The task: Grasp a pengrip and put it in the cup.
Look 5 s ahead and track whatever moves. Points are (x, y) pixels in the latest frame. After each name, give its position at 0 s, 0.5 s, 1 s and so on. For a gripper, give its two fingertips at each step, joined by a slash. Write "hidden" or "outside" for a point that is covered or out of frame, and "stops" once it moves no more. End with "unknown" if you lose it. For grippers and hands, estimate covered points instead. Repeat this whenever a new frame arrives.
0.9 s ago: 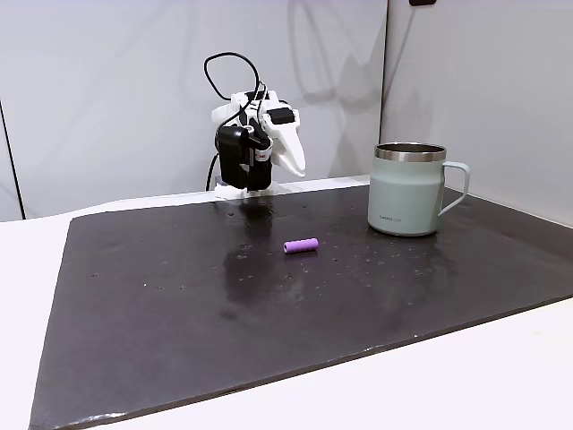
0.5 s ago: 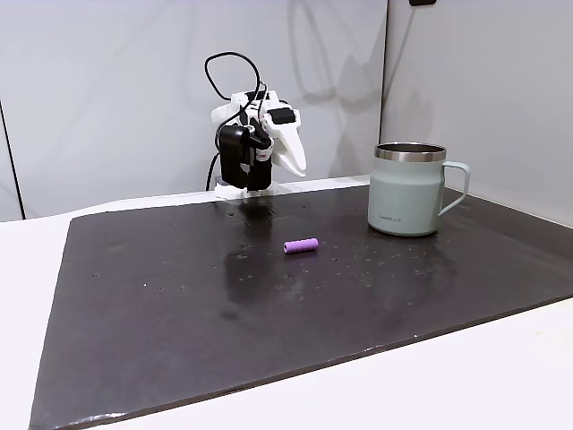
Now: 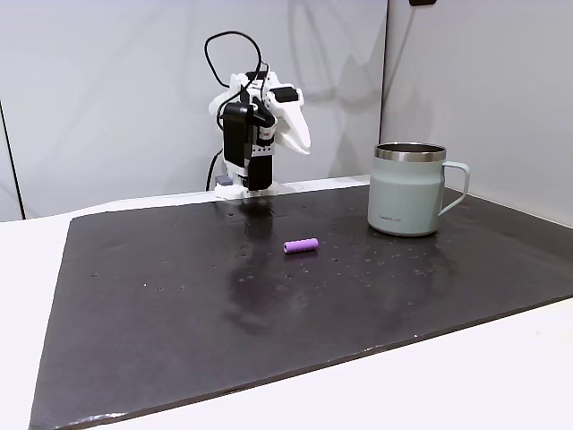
purple pen grip: (301, 245) (301, 245) (301, 245) (301, 245) (301, 245) (300, 244) (298, 219) (315, 174) (343, 124) (371, 74) hidden
white robot gripper: (308, 147)/(308, 153) (310, 117)/(304, 129) (311, 132)/(299, 146) (308, 181)/(296, 181) (305, 232)/(292, 219) (301, 251)/(294, 241) (298, 225)/(295, 220) (315, 178)/(311, 176) (344, 126)/(338, 126) (373, 74)/(365, 77) (404, 75)/(379, 89)

